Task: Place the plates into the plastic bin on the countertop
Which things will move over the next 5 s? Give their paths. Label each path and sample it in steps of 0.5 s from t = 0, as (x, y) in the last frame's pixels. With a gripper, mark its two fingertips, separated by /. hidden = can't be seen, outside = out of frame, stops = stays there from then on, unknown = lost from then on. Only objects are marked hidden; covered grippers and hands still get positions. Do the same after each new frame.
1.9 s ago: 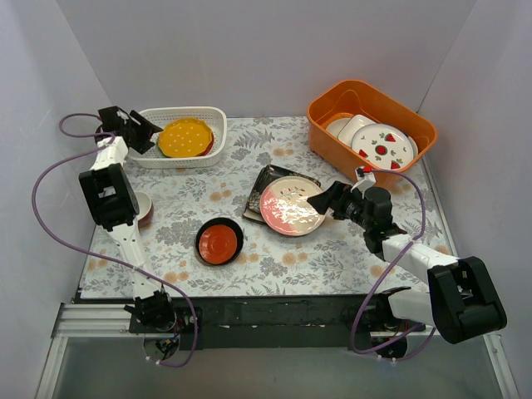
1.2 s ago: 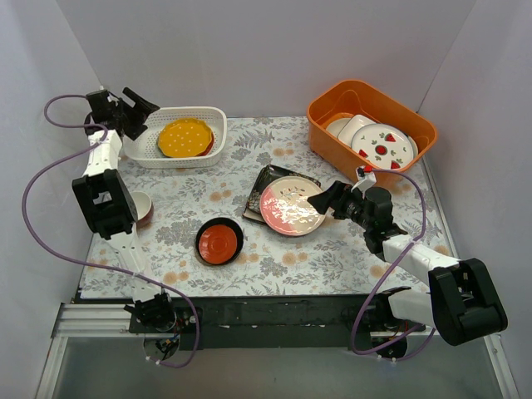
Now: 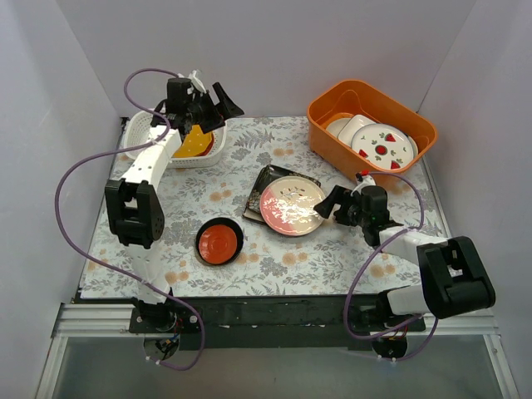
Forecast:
robot's left gripper: (224, 124)/(242, 113) (247, 152)/(265, 143) (246, 151)/(264, 143) (246, 151)/(264, 143) (252, 153)/(271, 146) (262, 157)/(279, 151) (272, 164)/(286, 158) (276, 170)/(288, 165) (284, 177)/(293, 172) (290, 179)/(296, 176) (295, 182)/(296, 182)
robot's right gripper: (315, 207)/(334, 212) (313, 209)/(324, 214) (313, 210)/(314, 210) (313, 212)/(314, 212) (315, 209)/(316, 210) (318, 211)/(318, 211) (323, 206)/(323, 207) (324, 211)/(325, 211) stops

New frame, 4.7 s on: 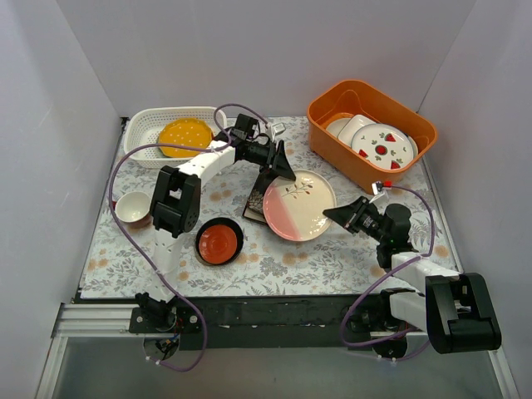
pink and cream round plate: (299, 205) (300, 204) (300, 204) (299, 202) (280, 183) (271, 175) (257, 164) (223, 150) (200, 145) (189, 141) (180, 125)
robot's left gripper: (291, 182)/(296, 179) (295, 181)/(296, 181) (295, 182)/(296, 181) (290, 180)/(292, 179) (265, 165)/(267, 163) (258, 161)/(259, 159) (244, 156)/(245, 153) (205, 138)/(205, 136) (176, 137)/(176, 136) (167, 142)/(167, 138) (155, 120)/(156, 117)

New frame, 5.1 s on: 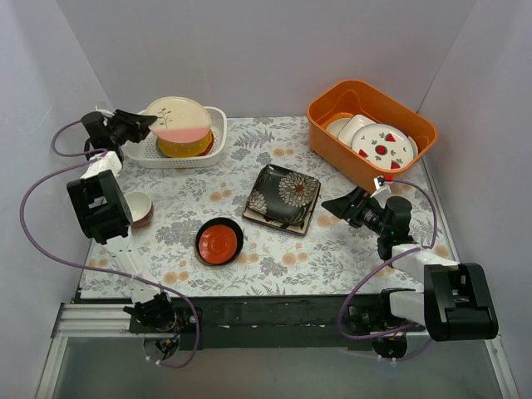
pink and cream round plate: (177, 120) (180, 130) (179, 134) stops
robot's left gripper: (156, 120)/(156, 117) (158, 131)/(158, 128) (158, 134)/(159, 131) (158, 135)/(159, 132) (158, 142)/(161, 132) (151, 142)/(162, 122) (143, 145)/(158, 126) (142, 117)/(159, 98) (187, 109)/(208, 96) (239, 133)/(263, 127) (235, 156)/(259, 150)
robot's right gripper: (323, 203)/(334, 209) (323, 203)/(334, 210) (322, 203)/(333, 210) (322, 204)/(333, 211) (321, 203)/(332, 210) (321, 203)/(332, 210) (321, 203)/(332, 209) (321, 203)/(333, 210) (315, 202)/(327, 206) (304, 204)/(318, 207) (299, 209)/(311, 214)

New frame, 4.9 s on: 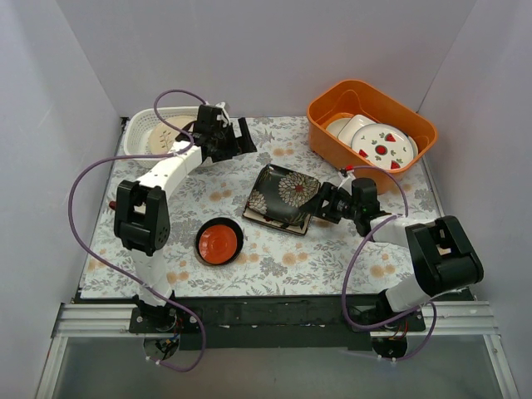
black floral square plate: (283, 195) (283, 195) (283, 195) (276, 197) (283, 199) (291, 202) (300, 200) (303, 198) stops
robot's left gripper: (232, 157)/(256, 150) (248, 167)/(272, 162) (248, 169)/(272, 165) (249, 170)/(273, 166) (250, 170)/(273, 166) (255, 171)/(277, 167) (268, 178)/(286, 176) (274, 182)/(290, 180) (283, 186)/(288, 185) stops
robot's right gripper: (299, 208)/(312, 213) (299, 208)/(310, 212) (295, 210)/(301, 214) (300, 212)/(300, 212) (306, 215)/(306, 215) (314, 216)/(314, 216) (323, 216)/(323, 216) (326, 214)/(326, 214) (326, 214)/(326, 214) (327, 215)/(327, 215) (320, 207)/(326, 214)

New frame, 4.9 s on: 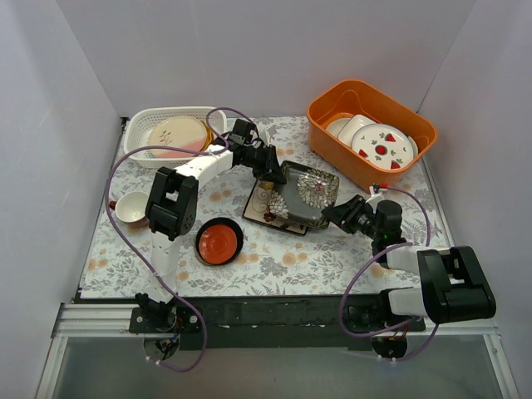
black floral square plate: (303, 195) (303, 195) (293, 187) (277, 176) (271, 169) (262, 161) (248, 154) (225, 144) (202, 135) (191, 134) (182, 134)
robot's left gripper: (285, 182)/(286, 182) (285, 182)/(286, 181) (275, 178)/(277, 178) (256, 168)/(257, 167) (250, 162)/(251, 161) (239, 158)/(240, 156) (224, 152)/(224, 151) (202, 148)/(202, 146) (180, 143)/(180, 141) (170, 146)/(170, 144) (162, 145)/(162, 143)

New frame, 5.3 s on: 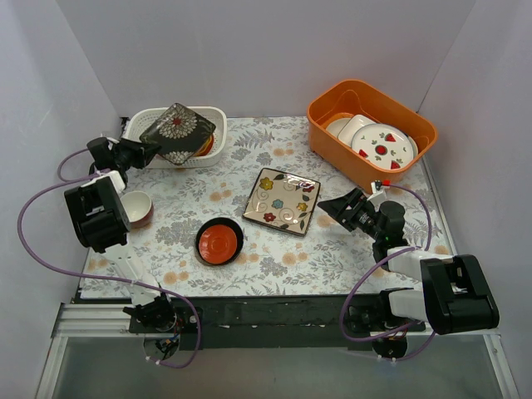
robot's left gripper: (158, 147)/(158, 144) (155, 151)/(155, 149) (153, 152)/(153, 149) (151, 146)/(151, 144) (161, 143)/(161, 141) (163, 142)/(163, 140) (162, 142)/(166, 125) (158, 149)/(164, 127) (151, 141)/(158, 118) (167, 134)/(178, 116) (201, 128)/(225, 119)

